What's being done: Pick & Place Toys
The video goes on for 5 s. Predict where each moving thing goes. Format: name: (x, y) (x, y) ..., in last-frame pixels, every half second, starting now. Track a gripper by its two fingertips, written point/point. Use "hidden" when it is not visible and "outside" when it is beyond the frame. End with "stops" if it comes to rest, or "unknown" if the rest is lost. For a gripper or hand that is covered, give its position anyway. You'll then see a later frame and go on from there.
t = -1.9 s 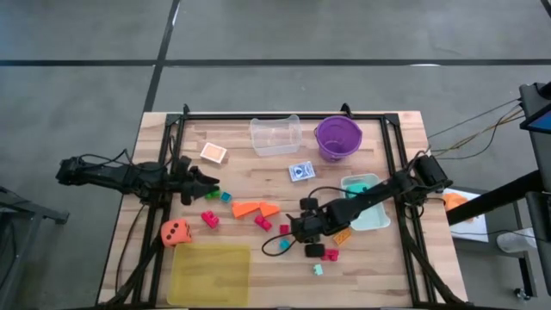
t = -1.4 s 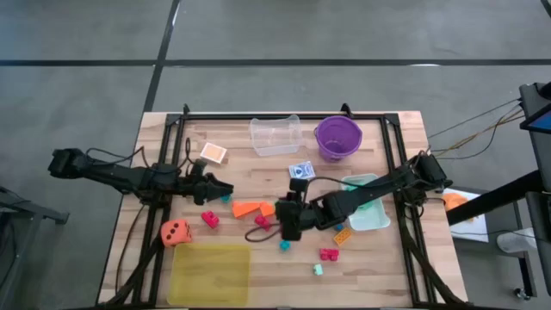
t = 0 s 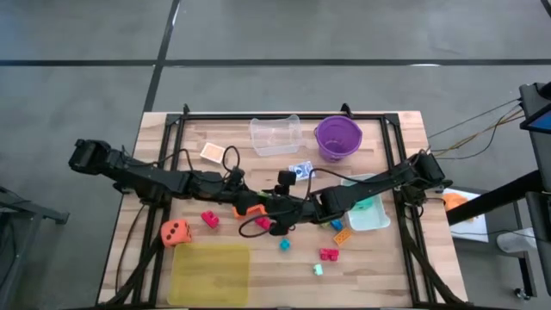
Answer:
light green block: (263, 196) (259, 199) (246, 216) (232, 251) (236, 253) (240, 255) stops
translucent yellow mat: (209, 274) (209, 274) (209, 274) (209, 274) (209, 274) (209, 274) (209, 274) (210, 273) (215, 272) (224, 271) (227, 270)
robot's left gripper: (267, 199)/(268, 201) (266, 202)/(267, 204) (247, 220)/(247, 223) (229, 254)/(230, 258) (237, 264)/(238, 269) (239, 256)/(240, 261) (239, 253)/(240, 257) (238, 257)/(239, 262) (238, 257)/(239, 262) (237, 253)/(239, 269) (234, 263)/(234, 277)
robot's right gripper: (261, 201)/(262, 193) (257, 215)/(260, 193) (266, 225)/(272, 202) (275, 247)/(280, 224) (285, 246)/(292, 224) (287, 241)/(293, 219) stops

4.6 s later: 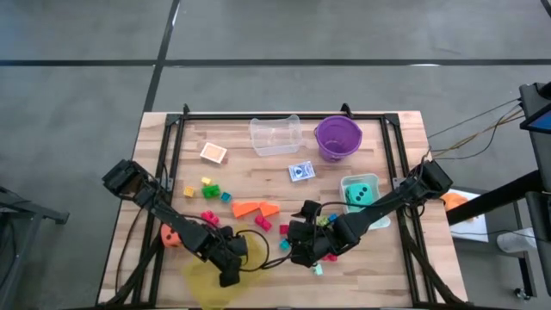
translucent yellow mat: (226, 270) (227, 270) (229, 270) (226, 270) (222, 270) (217, 269) stops
robot's left gripper: (236, 254)/(238, 271) (233, 264)/(234, 275) (221, 276)/(221, 276) (191, 274)/(191, 274) (179, 259)/(179, 259) (192, 256)/(192, 256) (214, 210)/(215, 211) (206, 185)/(211, 192) (212, 183)/(215, 192) stops

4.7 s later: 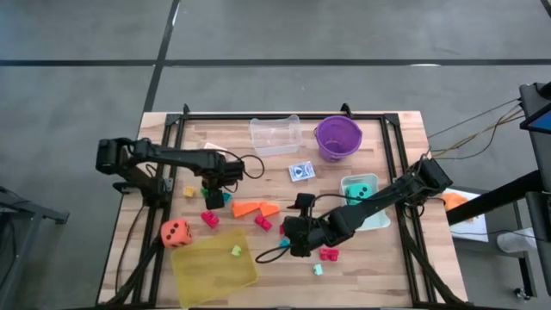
robot's left gripper: (213, 185)/(214, 194) (211, 187)/(212, 196) (212, 188)/(213, 196) (211, 187)/(212, 194) (213, 190)/(213, 190) (210, 191)/(210, 191) (209, 188)/(210, 196) (214, 188)/(213, 196) (212, 190)/(212, 190) (212, 195)/(212, 195) (212, 224)/(212, 224)

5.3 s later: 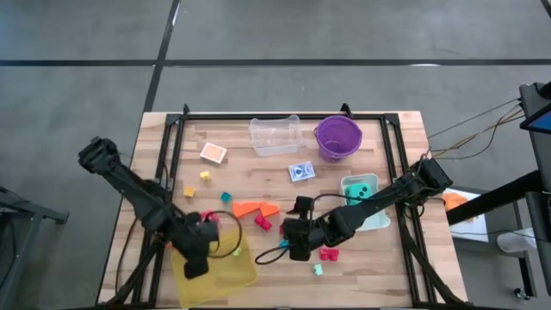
robot's left gripper: (207, 255)/(207, 255) (204, 268)/(204, 268) (206, 266)/(206, 266) (202, 262)/(202, 262) (201, 260)/(201, 263) (201, 261)/(201, 263) (197, 260)/(198, 272) (198, 258)/(199, 275) (195, 257)/(197, 275) (205, 230)/(214, 243) (216, 190)/(227, 200)

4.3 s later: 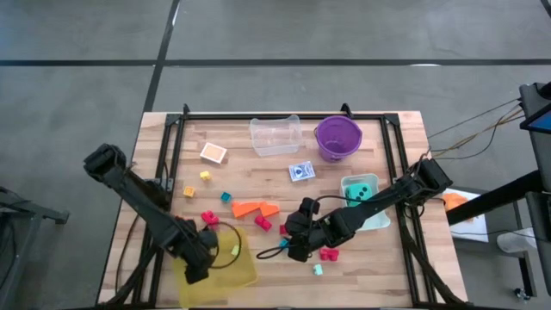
robot's left gripper: (196, 248)/(201, 264) (216, 200)/(227, 211) (219, 190)/(230, 199) (223, 190)/(234, 198) (220, 190)/(231, 199) (222, 194)/(231, 201) (224, 197)/(229, 201) (224, 198)/(228, 202) (214, 196)/(218, 200) (214, 206)/(217, 211) (207, 237)/(209, 242)

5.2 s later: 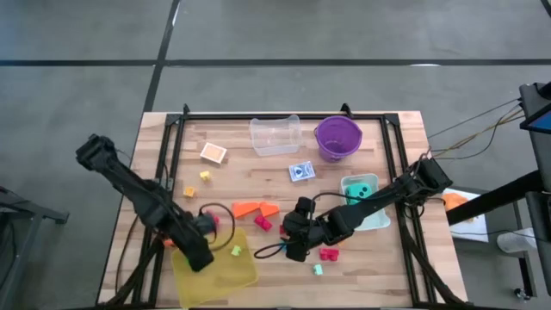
robot's left gripper: (204, 247)/(207, 253) (215, 254)/(217, 261) (223, 254)/(225, 261) (221, 249)/(224, 255) (221, 248)/(224, 255) (219, 245)/(226, 259) (219, 245)/(226, 262) (220, 244)/(228, 261) (219, 214)/(228, 231) (222, 196)/(232, 213) (220, 192)/(229, 209)
robot's right gripper: (282, 238)/(287, 216) (281, 239)/(286, 217) (281, 239)/(286, 218) (281, 239)/(286, 218) (281, 239)/(286, 218) (281, 239)/(286, 218) (281, 239)/(286, 218) (281, 239)/(286, 218) (282, 242)/(291, 222) (294, 214)/(308, 200) (300, 189)/(301, 169)

